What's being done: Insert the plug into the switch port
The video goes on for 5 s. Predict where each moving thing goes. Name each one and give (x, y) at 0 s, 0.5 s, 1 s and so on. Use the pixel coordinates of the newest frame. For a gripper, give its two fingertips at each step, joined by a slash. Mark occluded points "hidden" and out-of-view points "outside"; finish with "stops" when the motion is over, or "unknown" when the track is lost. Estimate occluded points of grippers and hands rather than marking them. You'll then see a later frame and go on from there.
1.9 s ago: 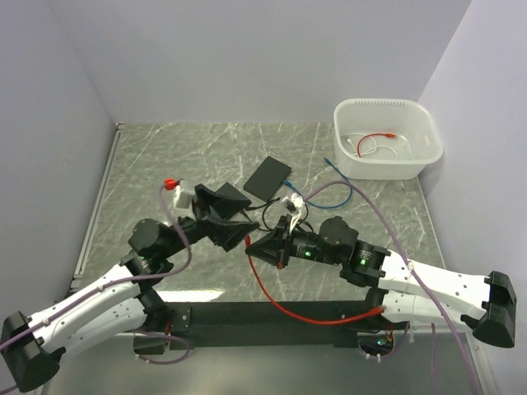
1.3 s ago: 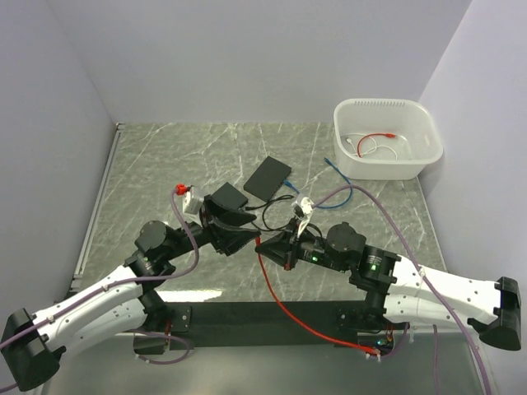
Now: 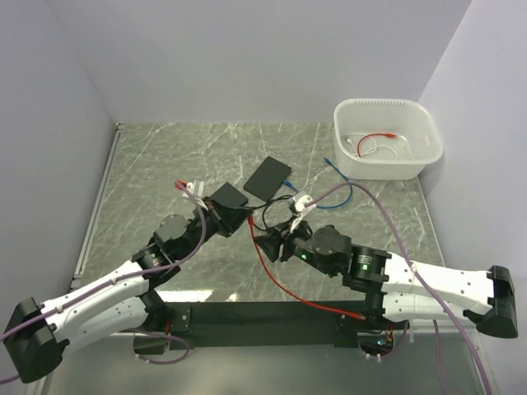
red network cable: (287, 292) (290, 292) (289, 287) (278, 283) (283, 282) (287, 280) (288, 278) (289, 278) (290, 274) (289, 268) (288, 263)
robot's left gripper: (250, 208)/(250, 208) (252, 209)/(252, 209) (248, 209)/(255, 211) (241, 215)/(245, 229) (251, 222)/(253, 235) (254, 228)/(255, 235) (256, 231)/(257, 235) (252, 227)/(253, 236) (254, 230)/(254, 232) (253, 224)/(253, 225) (251, 213)/(251, 213)
robot's right gripper: (254, 238)/(265, 230) (251, 227)/(261, 222) (255, 227)/(255, 227) (255, 244)/(255, 244) (253, 250)/(253, 250) (252, 250)/(252, 250) (252, 248)/(252, 248) (253, 248)/(253, 248) (253, 248)/(253, 248) (252, 243)/(258, 232) (249, 232)/(256, 227)

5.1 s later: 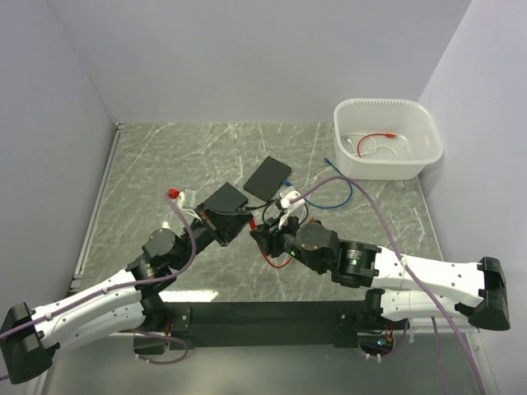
red network cable: (287, 263) (287, 261) (287, 259) (287, 260) (287, 259) (294, 263) (295, 271) (293, 271) (285, 267) (282, 261) (280, 259)
robot's left gripper: (251, 213)/(251, 213) (250, 211)/(250, 211) (250, 212)/(250, 212) (250, 213)/(250, 213) (248, 212)/(248, 212) (225, 212)/(240, 212) (195, 199)/(213, 193) (193, 194)/(207, 189) (203, 199)/(212, 194) stops
robot's right gripper: (250, 231)/(257, 227) (252, 227)/(258, 223) (248, 225)/(256, 220) (248, 225)/(252, 222) (249, 224)/(251, 223) (252, 235)/(254, 234) (244, 253)/(246, 252) (240, 252)/(242, 250) (233, 244)/(235, 243) (227, 235)/(229, 234) (226, 236)/(228, 235)

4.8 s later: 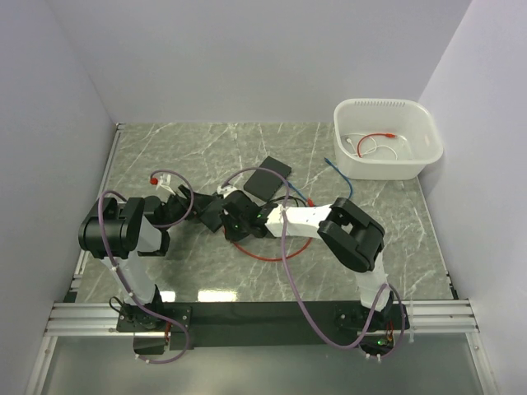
robot's left gripper: (208, 201)/(215, 197) (196, 183)/(206, 178) (196, 194)/(208, 185) (203, 198)/(213, 190) (204, 197)/(214, 190) stops

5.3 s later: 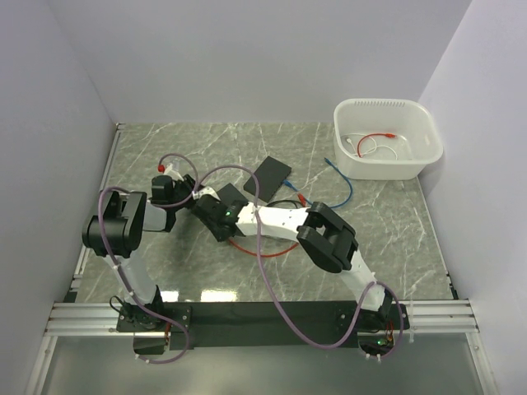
red network cable: (274, 255) (273, 251) (271, 247) (270, 243) (270, 243) (271, 243) (271, 242) (271, 240) (272, 236) (271, 234) (271, 230)
black network switch: (221, 206) (221, 203) (221, 199) (221, 195) (222, 195) (223, 195) (224, 193) (225, 190) (227, 186) (227, 181) (227, 179)
black network switch: (268, 178) (268, 178) (268, 178) (268, 178) (268, 178) (268, 178) (269, 176) (271, 174) (275, 171) stops
coiled black cable: (276, 217) (276, 216) (275, 214) (275, 212) (275, 212) (275, 211) (275, 209) (274, 207) (274, 204) stops
robot's left gripper: (211, 194)/(214, 191) (218, 191)/(218, 191) (212, 191)/(215, 189) (198, 173)/(205, 168) (202, 184)/(208, 180) (210, 186)/(215, 183) (216, 184)/(218, 182) (220, 180)/(222, 179) (223, 176)/(224, 175) (224, 173)/(225, 173) (229, 175)/(230, 174)
robot's right gripper: (223, 233)/(225, 232) (219, 221)/(221, 220) (220, 221)/(222, 220) (220, 221)/(222, 220) (220, 221)/(222, 220) (222, 220)/(224, 219) (224, 221)/(226, 220) (226, 217)/(228, 215) (227, 211)/(229, 210) (225, 208)/(227, 207) (223, 200)/(226, 199)

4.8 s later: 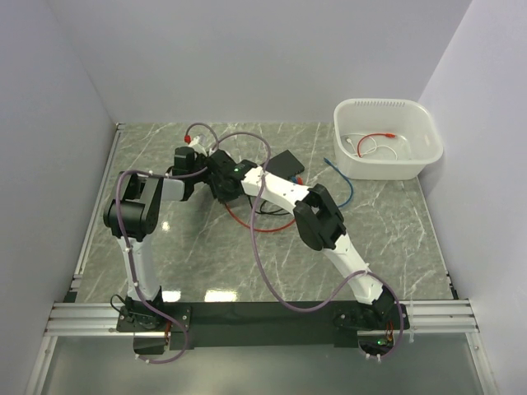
robot's left gripper: (230, 175)/(231, 175) (226, 174)/(227, 174) (223, 179)/(226, 177) (209, 179)/(218, 174) (197, 165)/(208, 160) (199, 186)/(223, 182) (186, 189)/(212, 186) (163, 202)/(190, 195) (148, 206)/(176, 198) (145, 198)/(172, 192) (151, 190)/(178, 187)
robot's right gripper: (224, 200)/(226, 199) (221, 199)/(228, 196) (220, 198)/(232, 194) (225, 183)/(242, 178) (242, 190)/(261, 185) (282, 218)/(302, 214) (302, 220)/(322, 219) (300, 223)/(320, 221) (299, 223)/(319, 221) (299, 221)/(320, 220) (288, 227)/(312, 223)

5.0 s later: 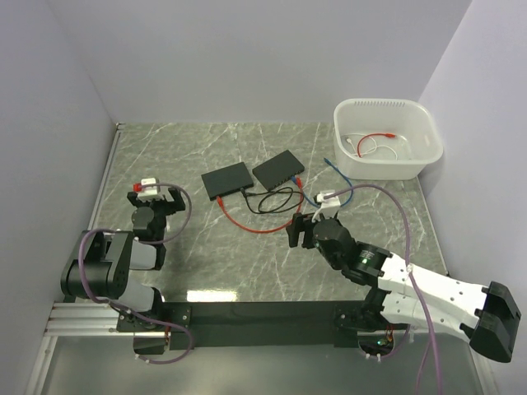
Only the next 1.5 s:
robot's right gripper: (287, 226)/(310, 222) (283, 220)/(305, 212) (282, 223)/(306, 214) (276, 223)/(300, 214)

